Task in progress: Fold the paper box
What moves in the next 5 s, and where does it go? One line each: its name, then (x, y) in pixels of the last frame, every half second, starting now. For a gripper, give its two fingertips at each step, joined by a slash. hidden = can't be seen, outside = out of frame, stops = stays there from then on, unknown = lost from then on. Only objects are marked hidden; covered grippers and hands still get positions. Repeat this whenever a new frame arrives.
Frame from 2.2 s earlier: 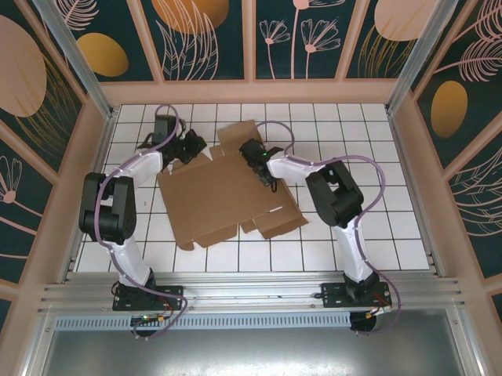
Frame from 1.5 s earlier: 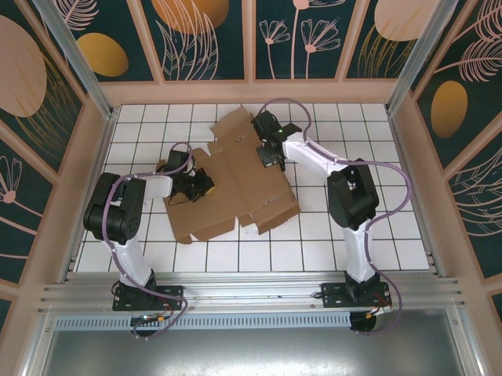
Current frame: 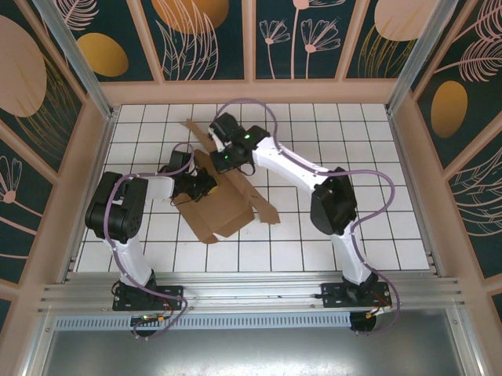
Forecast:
brown cardboard box: (220, 186) (223, 181) (225, 176) (226, 177) (226, 180) (226, 180) (227, 177) (227, 175) (228, 174) (230, 166) (224, 159)
robot's left gripper: (216, 186)/(216, 186) (214, 185)/(214, 184) (213, 184)/(213, 184) (213, 185)/(213, 185) (210, 178)/(210, 178) (201, 184)/(201, 184) (211, 199)/(211, 199) (212, 196)/(212, 196) (213, 194)/(213, 194) (216, 155)/(220, 151) (233, 111)/(239, 102)
robot's right gripper: (219, 165)/(222, 164) (264, 146)/(264, 145) (271, 151)/(272, 150) (269, 160)/(274, 154) (277, 143)/(286, 142) (276, 192)/(277, 192) (274, 178)/(278, 177) (271, 139)/(285, 136) (275, 159)/(280, 158) (282, 153)/(282, 153) (276, 139)/(277, 139)

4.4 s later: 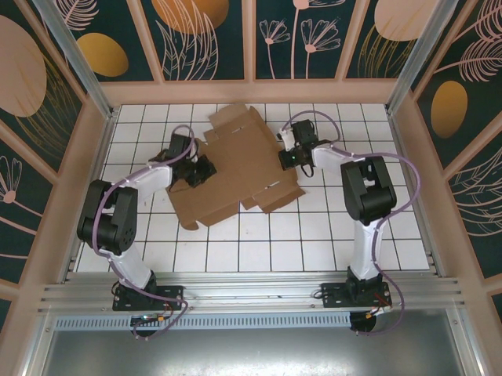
brown cardboard box: (231, 168) (224, 158) (224, 159) (226, 162) (237, 166) (247, 157) (248, 160) (246, 162) stops
robot's left gripper: (214, 174)/(215, 173) (231, 110)/(237, 101) (236, 107)/(241, 99) (239, 104)/(239, 104) (234, 117)/(234, 117) (233, 111)/(233, 111) (229, 121)/(229, 121) (219, 121)/(219, 121) (218, 129)/(218, 128) stops
robot's right gripper: (282, 159)/(282, 159) (276, 139)/(277, 139) (270, 138)/(270, 137) (268, 138)/(276, 129) (254, 130)/(256, 128) (240, 207)/(240, 207) (249, 201)/(249, 201) (273, 198)/(273, 198) (283, 132)/(293, 133) (283, 127)/(295, 132) (277, 127)/(286, 133)

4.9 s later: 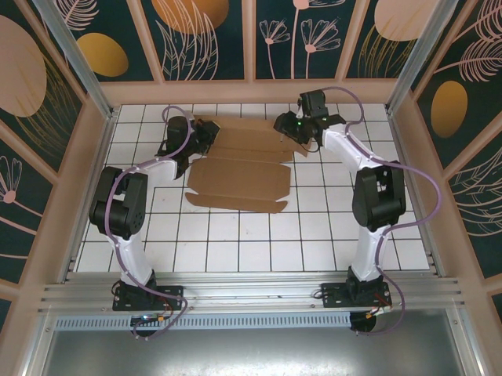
robot's right gripper: (277, 127)/(287, 133) (278, 127)/(280, 130) (280, 127)/(286, 134) (288, 149)/(291, 150) (297, 151)/(297, 151) (297, 160)/(297, 160) (287, 154)/(287, 154) (275, 155)/(275, 155) (288, 134)/(293, 135) (297, 124)/(317, 122) (300, 130)/(311, 128)

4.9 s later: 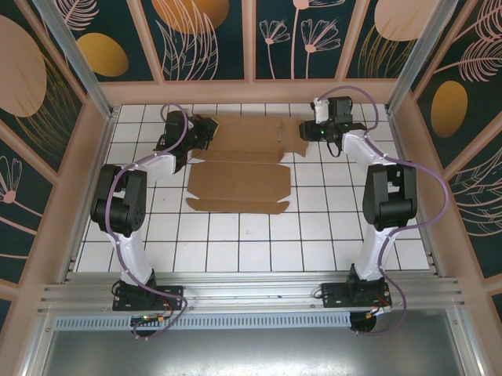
robot's right gripper: (302, 130)/(314, 128) (300, 134)/(301, 133) (286, 131)/(287, 131) (286, 135)/(296, 136) (312, 96)/(321, 96) (295, 127)/(304, 126) (287, 136)/(295, 133) (279, 139)/(288, 133) (274, 148)/(284, 141) (273, 142)/(283, 136) (272, 142)/(283, 136)

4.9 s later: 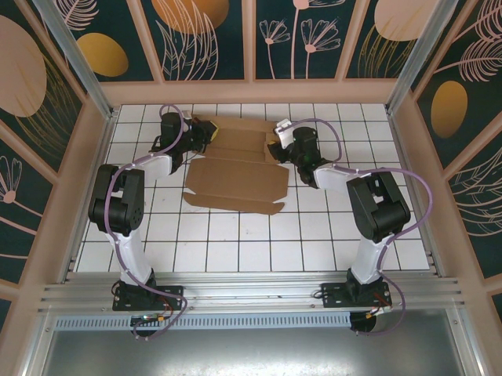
robot's right gripper: (272, 142)/(283, 136) (273, 139)/(283, 134) (278, 131)/(281, 130) (273, 137)/(281, 135) (276, 136)/(281, 135) (279, 134)/(279, 134) (278, 133)/(279, 132) (278, 143)/(293, 140) (289, 136)/(304, 132) (277, 144)/(291, 138) (276, 139)/(285, 136)

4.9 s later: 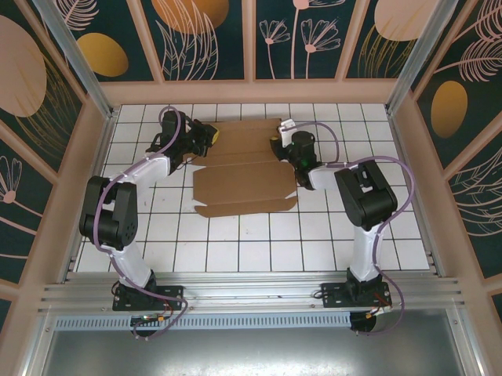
brown cardboard box: (241, 168) (241, 167) (242, 167) (246, 175) (249, 190) (249, 200) (249, 201) (250, 201) (252, 199) (254, 196) (255, 195)
robot's left gripper: (217, 132)/(217, 132) (217, 132)/(217, 132) (217, 132)/(217, 132) (215, 139)/(217, 131) (202, 160)/(208, 153) (198, 154)/(205, 149) (199, 159)/(207, 154) (203, 162)/(212, 157) (213, 162)/(217, 159) (211, 161)/(218, 156) (198, 173)/(203, 171)
robot's right gripper: (275, 138)/(284, 134) (278, 137)/(282, 136) (280, 135)/(280, 134) (285, 143)/(286, 143) (294, 161)/(295, 161) (296, 170)/(297, 170) (296, 171)/(297, 170) (295, 170)/(296, 170) (294, 170)/(295, 170) (297, 170)/(298, 170) (301, 168)/(302, 168)

